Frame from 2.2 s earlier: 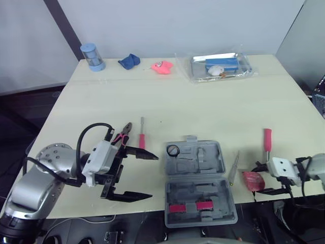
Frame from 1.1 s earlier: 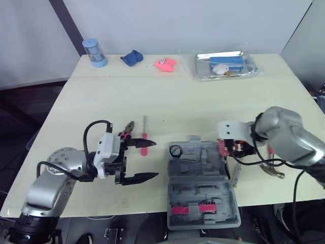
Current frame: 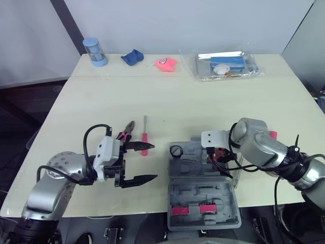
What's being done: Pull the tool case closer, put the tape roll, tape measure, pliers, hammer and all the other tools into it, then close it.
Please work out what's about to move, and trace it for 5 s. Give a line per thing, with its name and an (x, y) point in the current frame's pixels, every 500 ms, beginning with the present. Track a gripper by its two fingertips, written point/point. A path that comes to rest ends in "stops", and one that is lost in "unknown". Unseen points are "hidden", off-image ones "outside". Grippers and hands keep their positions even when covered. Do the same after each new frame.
left gripper: (155, 146)/(157, 175) (155, 148)/(157, 177) (155, 148)/(157, 177) (155, 147)/(157, 176) (156, 144)/(158, 173) (155, 141)/(155, 171) (154, 140)/(155, 170) (153, 140)/(154, 169) (149, 136)/(154, 163) (129, 145)/(139, 165) (106, 156)/(120, 170)
right gripper: (213, 149)/(213, 162) (212, 147)/(213, 164) (218, 147)/(218, 162) (222, 147)/(220, 160) (222, 144)/(218, 156) (217, 144)/(214, 156) (215, 145)/(213, 156) (212, 149)/(210, 160) (218, 141)/(215, 153) (252, 151)/(245, 161) (292, 165)/(282, 174)

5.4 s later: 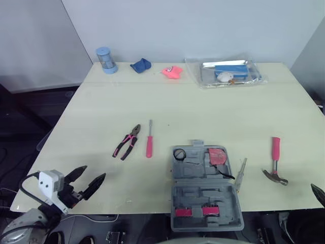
pink and black pliers: (129, 141) (129, 141) (129, 141) (128, 141) (129, 141) (127, 141) (148, 136) (174, 138) (183, 142) (186, 144) (188, 144)
left gripper: (87, 166)/(106, 173) (100, 153)/(118, 160) (114, 140)/(130, 147) (128, 135)/(141, 143) (129, 134)/(142, 141) (127, 135)/(136, 139) (151, 129)/(156, 138) (179, 131)/(182, 143) (188, 134)/(191, 146) (191, 139)/(192, 150) (187, 131)/(192, 150)
right gripper: (324, 176)/(311, 184) (287, 154)/(275, 170) (249, 131)/(240, 155) (232, 125)/(225, 154) (230, 127)/(223, 155) (227, 130)/(221, 159) (218, 128)/(213, 156) (206, 126)/(203, 150) (194, 128)/(192, 151) (194, 140)/(194, 150) (196, 141)/(195, 150)

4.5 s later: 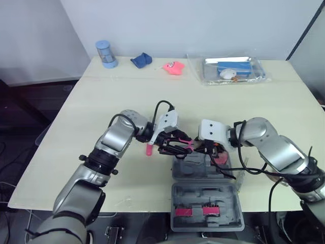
pink and black pliers: (186, 144) (188, 144) (201, 150) (205, 162) (202, 166) (200, 167) (197, 169) stops
left gripper: (191, 139)/(192, 150) (187, 131)/(192, 150) (167, 134)/(166, 157) (153, 143)/(148, 171) (152, 140)/(145, 170) (150, 142)/(142, 173) (148, 144)/(140, 175) (147, 145)/(139, 176) (148, 145)/(140, 176) stops
right gripper: (194, 140)/(194, 150) (196, 141)/(195, 150) (210, 146)/(209, 155) (214, 158)/(213, 167) (211, 162)/(211, 171) (209, 164)/(209, 172) (207, 165)/(207, 173) (203, 164)/(203, 171) (198, 162)/(198, 165) stops

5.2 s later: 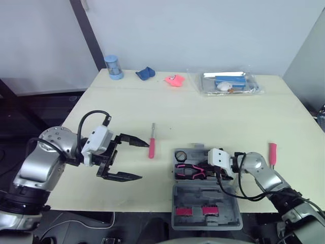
left gripper: (150, 146)/(142, 177) (151, 145)/(147, 174) (135, 139)/(140, 161) (106, 143)/(118, 156) (102, 158)/(114, 171) (119, 167)/(127, 179) (145, 183)/(145, 185) (154, 182)/(154, 184) (162, 182)/(163, 184) (170, 181)/(171, 183) (174, 181)/(174, 182)
right gripper: (197, 164)/(197, 166) (200, 157)/(201, 160) (243, 149)/(242, 152) (308, 158)/(298, 162) (324, 168)/(306, 175) (301, 168)/(286, 174) (247, 178)/(247, 180) (240, 179)/(239, 181) (232, 181)/(232, 182) (228, 180)/(227, 182) (227, 179)/(227, 180)

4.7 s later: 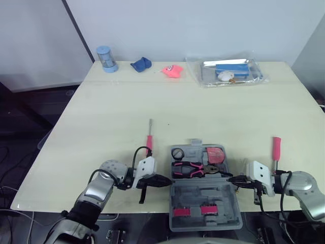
pink tape measure: (215, 155) (215, 154) (215, 149) (216, 144) (216, 141) (216, 140) (215, 138) (214, 137) stops
pink and black pliers: (194, 170) (194, 169) (194, 162) (195, 155) (196, 152) (197, 152) (196, 150) stops
gray tool case: (203, 187) (204, 186) (201, 178) (201, 171) (202, 166) (203, 165) (203, 164) (202, 163) stops
left gripper: (172, 181)/(173, 183) (175, 180)/(175, 181) (174, 171)/(174, 173) (175, 164)/(175, 165) (177, 160)/(177, 162) (178, 160)/(178, 162) (178, 160)/(177, 161) stops
right gripper: (227, 179)/(227, 181) (227, 178)/(227, 179) (224, 171)/(224, 173) (224, 166)/(224, 167) (225, 162)/(225, 164) (226, 160)/(226, 162) (224, 159)/(224, 160) (223, 157)/(223, 159) stops

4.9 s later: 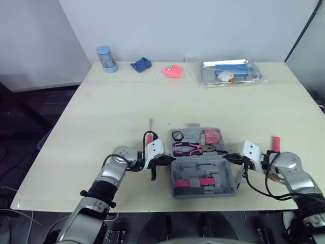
pink tape measure: (212, 136) (213, 137) (214, 138) (215, 138) stops
left gripper: (176, 159)/(175, 160) (175, 157)/(175, 159) (174, 156)/(174, 158) (169, 155)/(170, 157) (147, 152)/(151, 158) (122, 151)/(133, 162) (113, 158)/(126, 169) (110, 161)/(124, 175) (138, 150)/(144, 175) (152, 147)/(153, 178) (157, 148)/(154, 182)
right gripper: (222, 156)/(222, 158) (222, 157)/(222, 158) (225, 157)/(225, 158) (233, 157)/(233, 159) (259, 160)/(259, 161) (289, 167)/(286, 170) (305, 169)/(292, 174) (312, 170)/(291, 177) (284, 170)/(264, 176) (267, 173)/(247, 176) (260, 174)/(239, 174)

